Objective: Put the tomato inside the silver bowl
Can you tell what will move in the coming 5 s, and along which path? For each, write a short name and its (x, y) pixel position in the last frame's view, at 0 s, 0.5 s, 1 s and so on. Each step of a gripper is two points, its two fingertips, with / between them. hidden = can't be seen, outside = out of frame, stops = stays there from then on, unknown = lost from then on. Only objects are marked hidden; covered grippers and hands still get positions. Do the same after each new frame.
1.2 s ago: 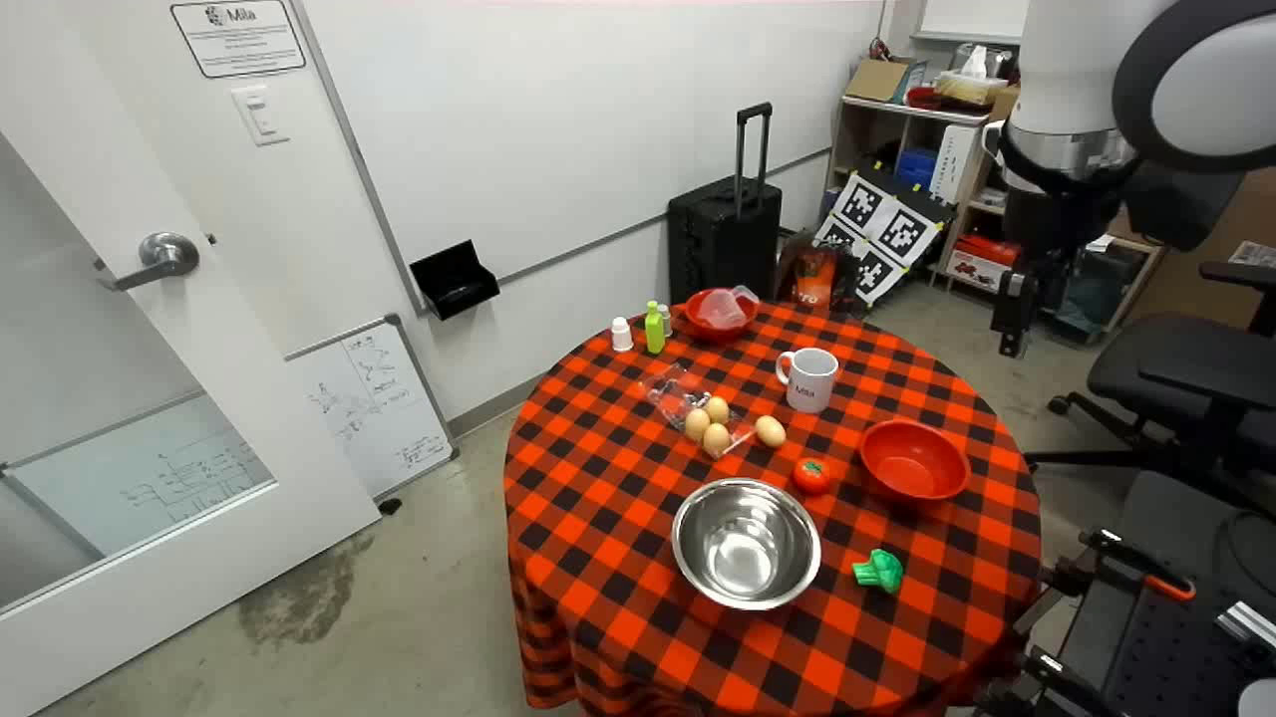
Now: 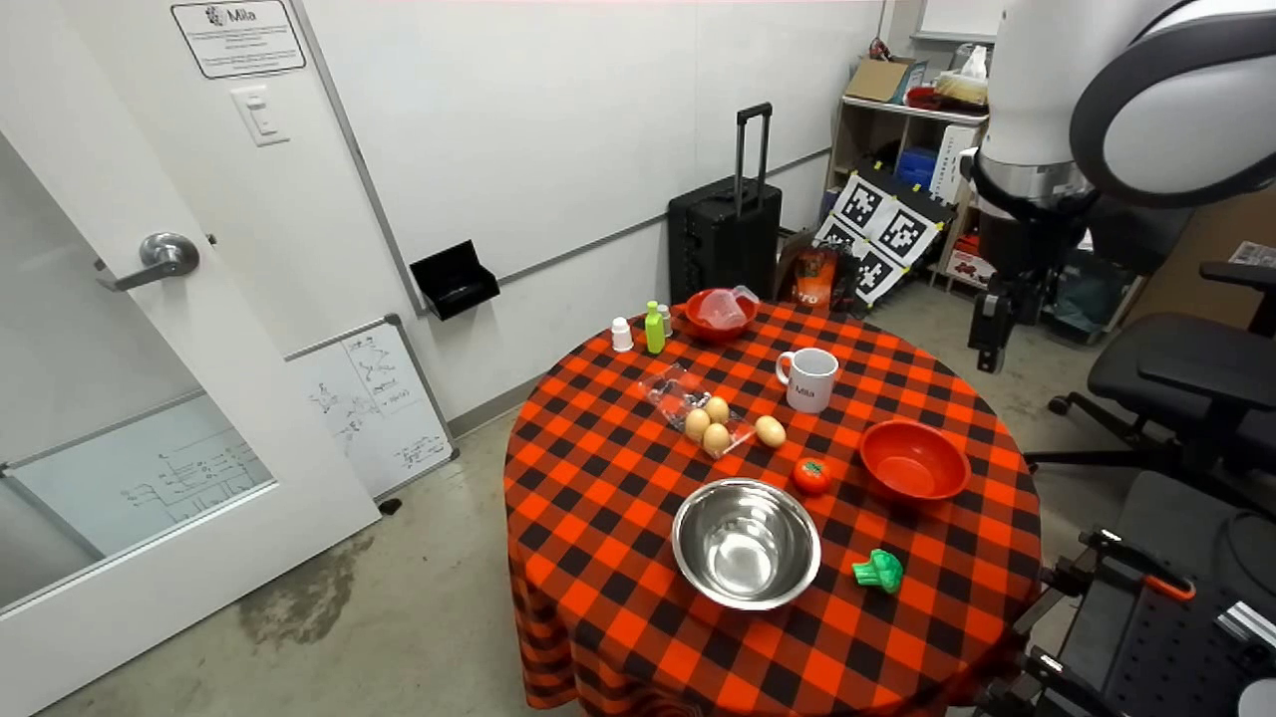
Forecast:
gripper: (1022, 320)/(988, 365) (961, 348)/(931, 389) (905, 371)/(878, 406) (863, 404)/(837, 436) (833, 427)/(809, 459) (821, 440)/(795, 472) (825, 442)/(795, 473) (833, 450)/(802, 480) (833, 453)/(802, 483) (831, 463)/(805, 487) (828, 467)/(807, 487)

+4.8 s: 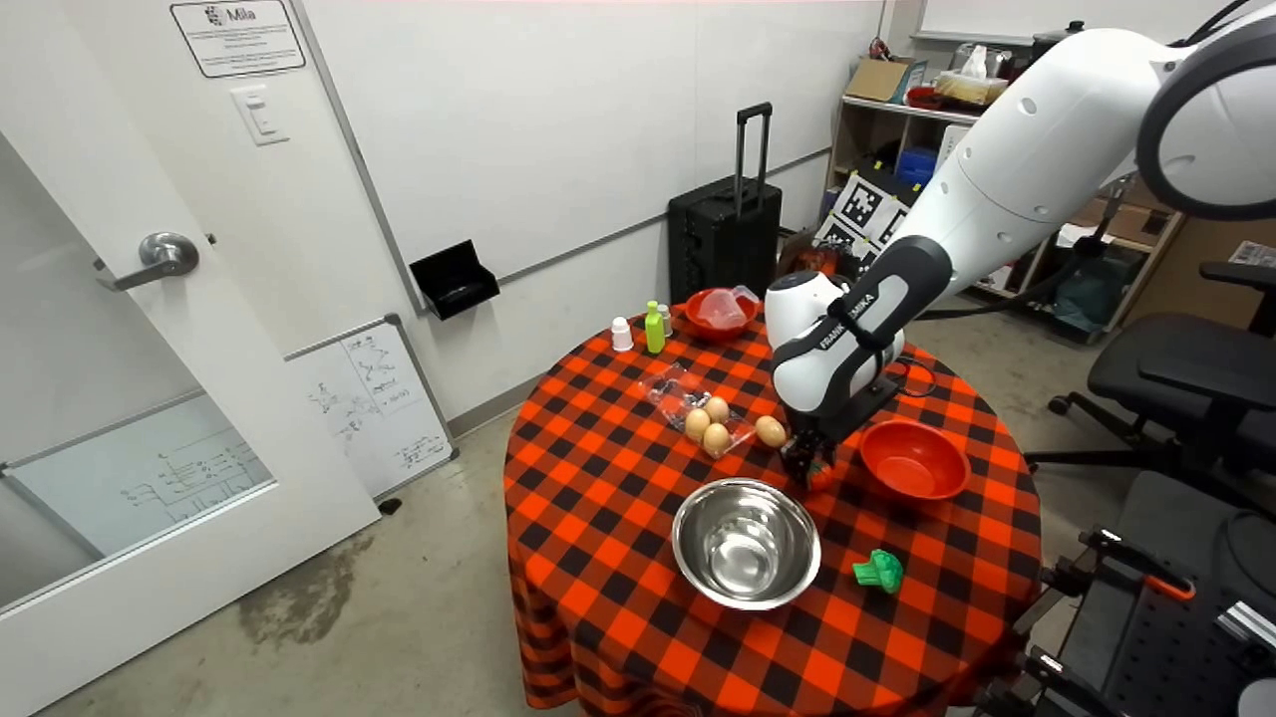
red tomato: (817, 474) (808, 467) (794, 442) (778, 455) (762, 473) (750, 509) (749, 532) (743, 544) stops
gripper: (829, 467)/(807, 486) (822, 461)/(801, 481) (807, 432)/(788, 457) (783, 429)/(771, 458) (765, 454)/(764, 486) (756, 492)/(764, 526) (753, 519)/(760, 550) (748, 528)/(754, 558) (745, 517)/(753, 561) (743, 518)/(751, 563) (734, 500)/(743, 546)

